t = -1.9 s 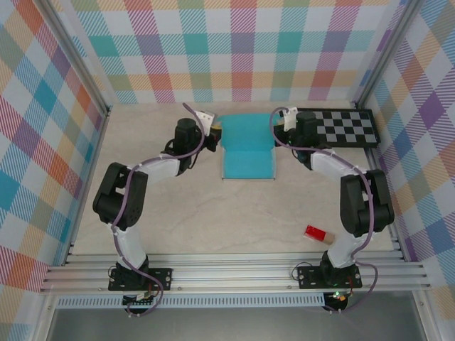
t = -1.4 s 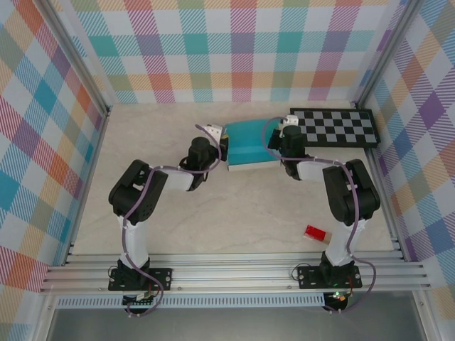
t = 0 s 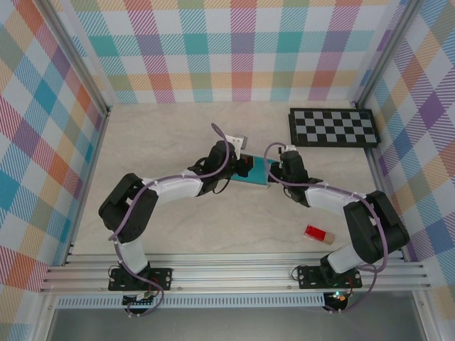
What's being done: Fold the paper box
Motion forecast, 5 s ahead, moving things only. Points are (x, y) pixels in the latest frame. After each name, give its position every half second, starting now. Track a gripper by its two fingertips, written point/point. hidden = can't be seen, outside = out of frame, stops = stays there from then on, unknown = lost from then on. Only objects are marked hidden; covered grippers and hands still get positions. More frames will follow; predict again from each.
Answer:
teal and white paper box: (252, 170) (245, 168) (245, 167) (248, 171) (248, 168) (249, 163) (253, 170) (243, 171) (245, 169) stops
robot's left gripper: (252, 159)/(252, 159) (227, 154)/(233, 155) (207, 156)/(216, 162) (219, 148)/(226, 157) (221, 153)/(223, 155) (226, 142)/(227, 143) (230, 168)/(231, 168) (230, 187)/(230, 187) (200, 148)/(211, 154) (206, 155)/(215, 161) (201, 138)/(211, 143)
robot's right gripper: (274, 166)/(274, 166) (275, 161)/(275, 161) (278, 156)/(278, 156) (279, 158)/(279, 158) (279, 156)/(279, 156) (278, 156)/(278, 156) (277, 164)/(277, 164) (271, 173)/(271, 173) (275, 160)/(275, 160) stops

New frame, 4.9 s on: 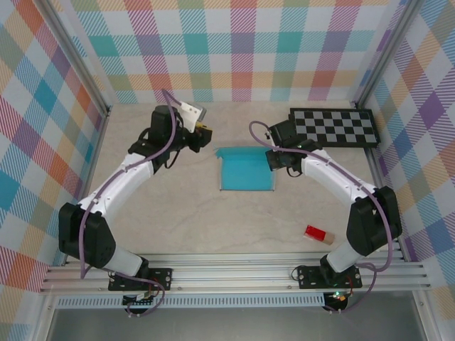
robot's left gripper: (205, 129)/(211, 132) (207, 157)/(217, 163) (223, 154)/(225, 155) (223, 150)/(224, 150) (230, 148)/(230, 148) (229, 169)/(229, 169) (204, 151)/(214, 155) (210, 153)/(219, 161) (214, 151)/(222, 160) (218, 154)/(219, 156) (223, 147)/(224, 148)
robot's right gripper: (277, 157)/(277, 157) (276, 158)/(276, 158) (278, 159)/(278, 159) (278, 159)/(278, 159) (280, 166)/(280, 166) (275, 168)/(275, 168) stops

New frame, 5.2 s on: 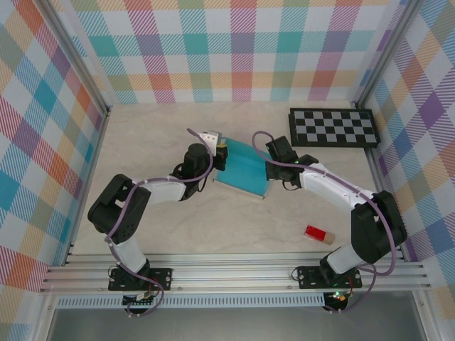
teal and white paper box: (244, 168) (246, 169) (246, 170) (247, 170) (239, 171) (237, 171) (235, 174) (232, 174) (236, 171) (242, 171) (248, 182)
robot's left gripper: (226, 147)/(227, 147) (227, 154)/(228, 154) (231, 152)/(231, 152) (236, 151)/(236, 151) (259, 163)/(259, 163) (199, 143)/(208, 145) (202, 153)/(212, 161) (205, 152)/(213, 159) (213, 152)/(214, 152) (225, 158)/(225, 158) (224, 171)/(225, 171)

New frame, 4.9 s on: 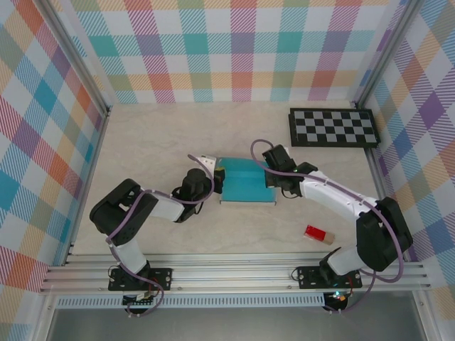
teal and white paper box: (247, 180) (249, 188) (246, 184) (244, 179) (243, 178) (244, 182) (239, 173) (236, 159) (236, 154) (235, 153) (232, 149)
robot's left gripper: (224, 169)/(224, 169) (227, 177)/(228, 177) (232, 181)/(233, 181) (191, 135)/(202, 138) (222, 145)/(229, 148) (224, 159)/(231, 161) (223, 176)/(228, 178) (217, 182)/(222, 183) stops
robot's right gripper: (275, 175)/(275, 175) (276, 184)/(276, 184) (270, 184)/(270, 184) (274, 171)/(274, 171) (274, 171)/(274, 171) (274, 174)/(274, 174) (274, 185)/(276, 185) (273, 188)/(281, 186) (237, 124)/(241, 123) (233, 122)/(240, 120) (231, 135)/(240, 133)

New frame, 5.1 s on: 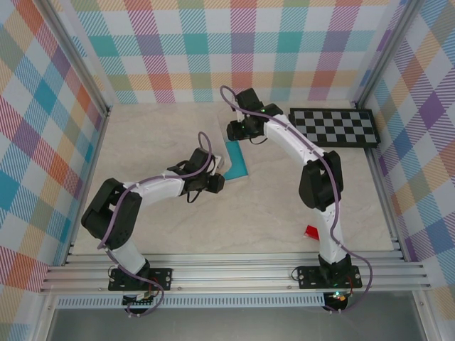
teal and white paper box: (231, 148) (230, 149) (227, 153) (226, 155) (248, 172) (278, 194) (282, 192) (281, 191) (269, 188) (257, 185) (247, 183)
robot's left gripper: (217, 182)/(221, 183) (216, 181)/(221, 182) (211, 172)/(216, 173) (210, 172)/(215, 172) (208, 168)/(217, 172) (241, 178)/(248, 189) (256, 178)/(261, 183) (257, 173)/(258, 174) (226, 163)/(226, 164) (223, 168)/(223, 169) (220, 164)/(220, 164)
robot's right gripper: (231, 135)/(241, 134) (227, 126)/(238, 124) (212, 132)/(223, 127) (219, 141)/(222, 140) (263, 147)/(263, 147) (282, 162)/(283, 164) (284, 162)/(285, 164) (282, 155)/(291, 167) (280, 154)/(295, 151) (279, 167)/(287, 163) (279, 168)/(283, 164)

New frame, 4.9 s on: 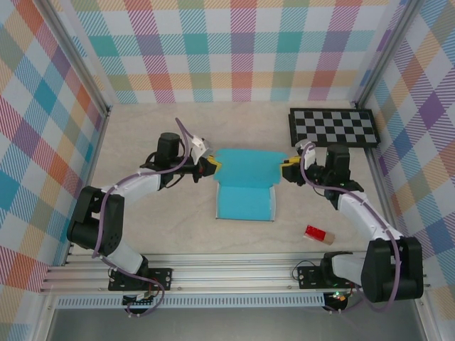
teal and white paper box: (247, 183) (247, 182) (248, 180) (249, 178) (256, 173) (258, 158) (261, 166) (266, 182) (271, 180) (260, 147) (258, 145)
robot's left gripper: (220, 164)/(220, 165) (220, 163)/(221, 164) (217, 156)/(221, 162) (217, 149)/(221, 155) (228, 149)/(228, 150) (235, 138)/(235, 138) (236, 151)/(236, 151) (239, 166)/(240, 166) (248, 163)/(248, 163) (228, 120)/(228, 120) (231, 135)/(231, 135)
robot's right gripper: (280, 166)/(285, 162) (280, 165)/(281, 164) (282, 164)/(282, 164) (282, 162)/(282, 162) (286, 158)/(286, 158) (288, 139)/(288, 139) (286, 152)/(286, 152) (291, 168)/(291, 168) (296, 172)/(296, 172) (277, 123)/(277, 123) (278, 122)/(278, 122)

